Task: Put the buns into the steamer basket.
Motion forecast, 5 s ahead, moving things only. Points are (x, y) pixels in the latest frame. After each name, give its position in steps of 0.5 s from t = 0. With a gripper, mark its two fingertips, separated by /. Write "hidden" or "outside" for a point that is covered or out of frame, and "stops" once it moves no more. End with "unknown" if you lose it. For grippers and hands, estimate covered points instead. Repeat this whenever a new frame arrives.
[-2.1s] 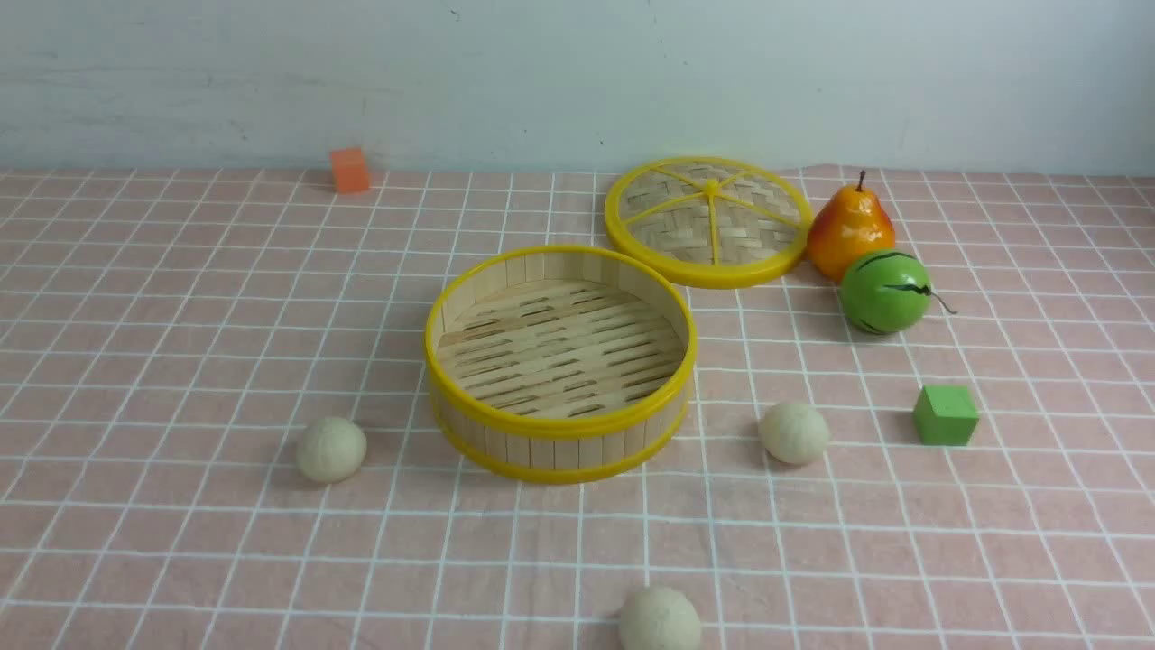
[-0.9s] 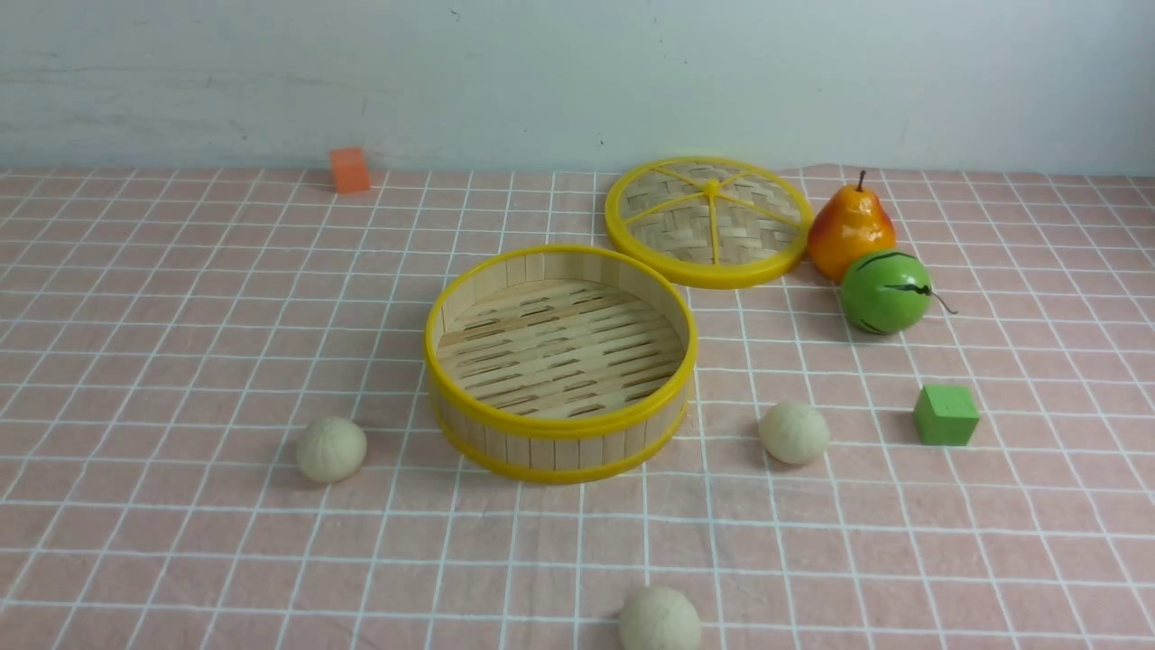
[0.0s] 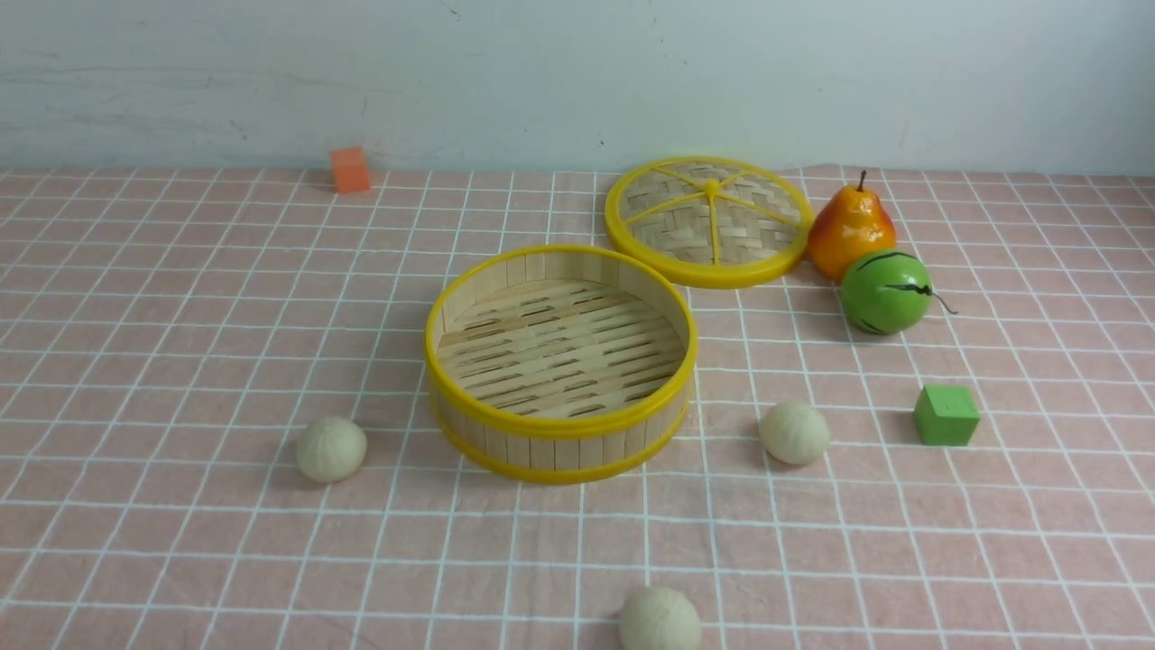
white bun: (330, 448) (330, 448) (330, 448) (330, 448) (330, 448) (330, 448) (330, 448) (330, 448) (348, 404) (397, 347) (491, 353)
robot's left gripper: outside outside outside outside outside outside (227, 482)/(243, 483) (270, 419)/(344, 421) (318, 449)/(363, 447) (434, 291)/(435, 291) (475, 366)/(517, 370)
robot's right gripper: outside outside outside outside outside outside (882, 593)/(883, 592) (831, 635)/(832, 632) (832, 638)/(834, 635) (819, 616)/(822, 611) (814, 641)/(820, 634)

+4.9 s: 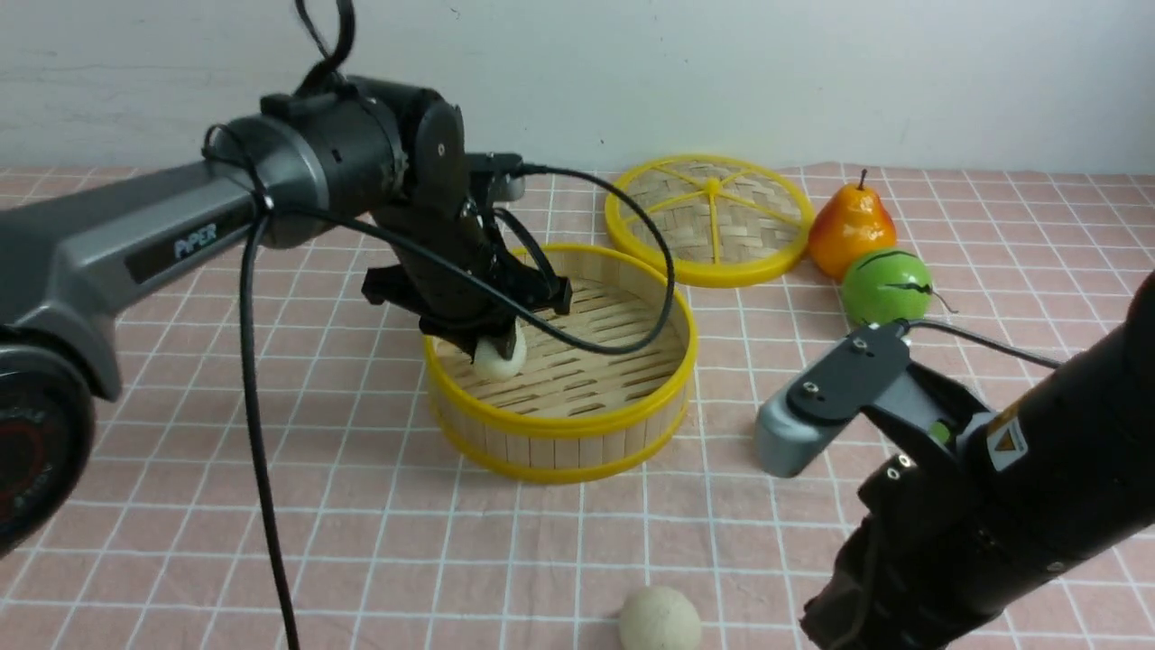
white bun: (496, 350) (471, 363) stops
white bun: (659, 621) (659, 621) (659, 621) (661, 573) (606, 434) (567, 361) (565, 374) stops
white bun: hidden (794, 432) hidden (794, 432) (794, 432) (794, 432) (794, 432) (794, 432) (790, 432) (742, 376) (634, 331)
robot's left gripper: (491, 349)/(518, 351) (436, 269)/(516, 276) (238, 78)/(319, 81) outside outside outside outside outside outside outside outside
robot's right gripper: (814, 637)/(819, 631) (796, 585)/(833, 544) (654, 629)/(707, 555) (642, 646)/(672, 605) (579, 342)/(583, 339) (523, 398)/(561, 372) (587, 298)/(655, 259) (771, 395)/(833, 369) (779, 424)/(830, 409) (740, 364)/(744, 363) (634, 335)/(642, 332)

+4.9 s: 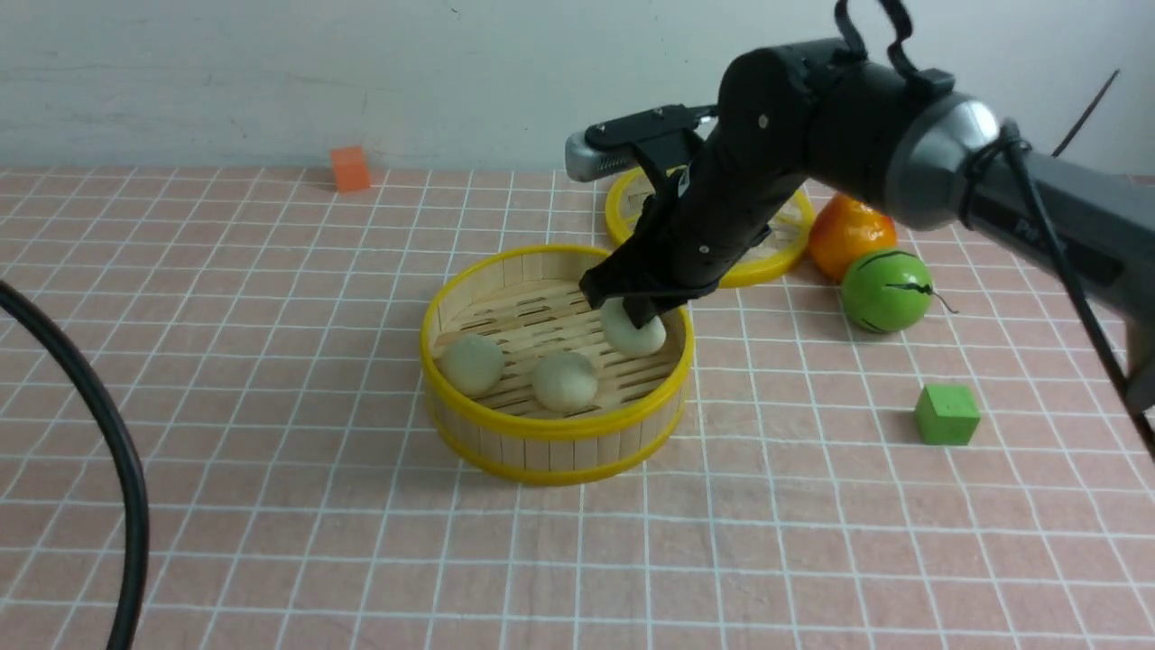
white bun: (633, 325) (639, 358) stops
robot's right gripper: (634, 313)/(639, 311) (620, 349)/(678, 328) (740, 156)/(762, 146) (944, 302)/(944, 302) outside outside outside outside stops

